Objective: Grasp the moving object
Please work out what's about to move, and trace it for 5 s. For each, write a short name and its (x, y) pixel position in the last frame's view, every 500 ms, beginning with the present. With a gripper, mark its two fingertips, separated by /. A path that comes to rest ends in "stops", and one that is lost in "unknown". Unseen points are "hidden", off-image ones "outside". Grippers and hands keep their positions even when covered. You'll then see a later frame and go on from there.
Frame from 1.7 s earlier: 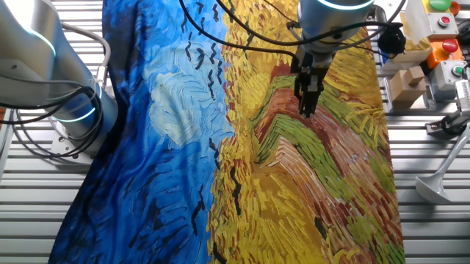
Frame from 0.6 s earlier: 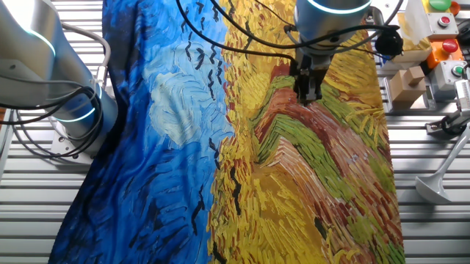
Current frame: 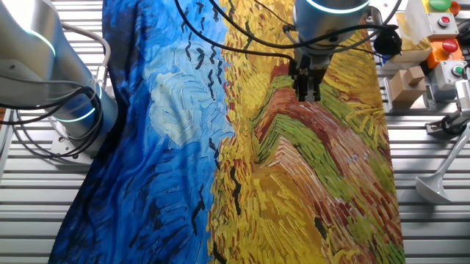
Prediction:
gripper: (300, 96)/(300, 96) (300, 96)/(300, 96) (300, 96)/(300, 96) (300, 96)/(300, 96) (300, 96)/(300, 96) (300, 96)/(300, 96) (299, 96)/(299, 96) (298, 100)/(298, 100) (301, 114)/(301, 114) (308, 129)/(308, 129) (314, 138)/(314, 138)

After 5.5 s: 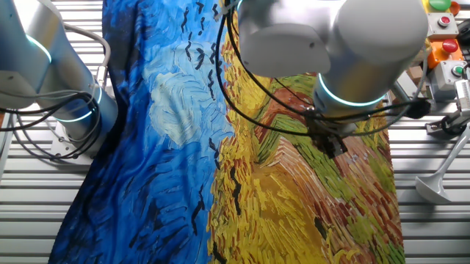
yellow octopus toy with pink star: hidden hidden hidden hidden hidden (267, 60) (267, 62) (268, 64) (269, 66) stops
gripper: (317, 145)/(317, 145) (320, 151)/(320, 151) (323, 155)/(323, 155) (321, 153)/(321, 153) (316, 135)/(316, 135) (308, 103)/(308, 103) (299, 93)/(299, 93) (301, 94)/(301, 94) (288, 79)/(289, 80) (281, 60)/(290, 76) (281, 58)/(291, 77)

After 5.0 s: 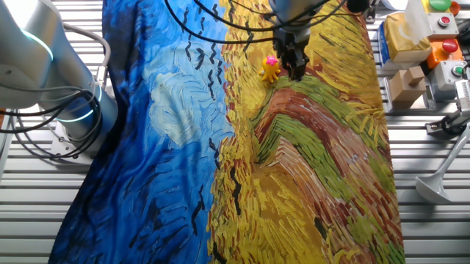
yellow octopus toy with pink star: (270, 69) (271, 71) (273, 74) (274, 75) (275, 76) (276, 77) (276, 78) (278, 77) (281, 75) (285, 84) (284, 84)
gripper: (281, 58)/(291, 77) (269, 46)/(282, 70) (266, 48)/(278, 71) (269, 54)/(281, 77) (269, 58)/(282, 80) (270, 59)/(283, 82) (270, 62)/(283, 84) (275, 69)/(283, 81) (280, 66)/(287, 78) (282, 74)/(291, 87) (283, 74)/(292, 87)

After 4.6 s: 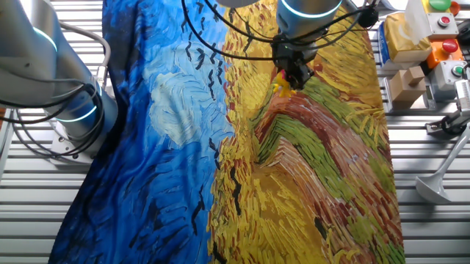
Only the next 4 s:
yellow octopus toy with pink star: (284, 84) (284, 84) (288, 102) (291, 121) (292, 129) stops
gripper: (282, 74)/(291, 86) (283, 74)/(292, 87) (286, 87)/(294, 101) (292, 114)/(301, 128) (291, 120)/(299, 133) (290, 120)/(298, 133) (288, 118)/(300, 134) (288, 109)/(307, 132) (291, 96)/(307, 118)

